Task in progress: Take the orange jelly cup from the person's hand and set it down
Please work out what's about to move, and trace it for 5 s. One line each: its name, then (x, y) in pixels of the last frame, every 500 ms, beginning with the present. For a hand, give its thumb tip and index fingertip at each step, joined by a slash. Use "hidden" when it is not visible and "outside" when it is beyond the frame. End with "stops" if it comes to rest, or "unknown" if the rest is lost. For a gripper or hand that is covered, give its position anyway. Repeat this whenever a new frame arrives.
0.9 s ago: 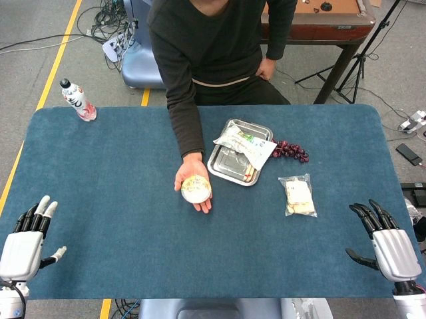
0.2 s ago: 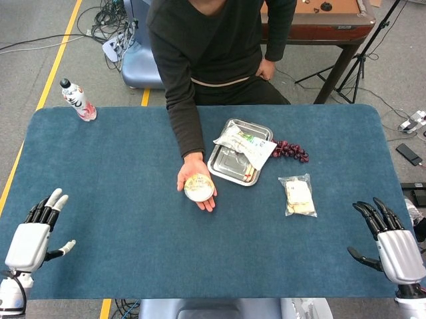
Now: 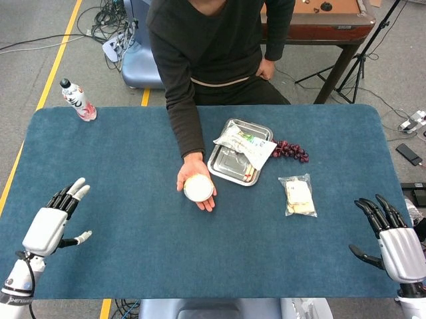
orange jelly cup: (198, 188) (198, 186) (198, 187) (199, 187) (200, 187) (202, 187) (198, 187) (175, 180) (158, 186) (153, 191) (153, 192)
left robot hand: (91, 233)/(89, 187) (134, 215)/(150, 172) (168, 211)/(193, 173) (178, 205)/(203, 169) (186, 203)/(211, 170) (193, 203)/(216, 175) (191, 203)/(210, 176) (171, 195)/(186, 167) (155, 201)/(169, 174) (149, 207)/(164, 173) (133, 201)/(142, 161)
right robot hand: (350, 246)/(355, 201) (351, 246)/(357, 201) (353, 247)/(357, 203) (356, 248)/(363, 204) (359, 249)/(367, 204) (362, 250)/(369, 205) (363, 251)/(372, 206) (361, 251)/(369, 206) (356, 250)/(363, 205) (354, 250)/(360, 205) (354, 248)/(359, 204)
human hand on the left: (179, 190)/(202, 209) (184, 195)/(202, 209) (184, 193)/(201, 210) (185, 193)/(202, 210) (186, 193)/(202, 209) (187, 193)/(203, 209) (183, 192)/(198, 210) (185, 194)/(198, 208) stops

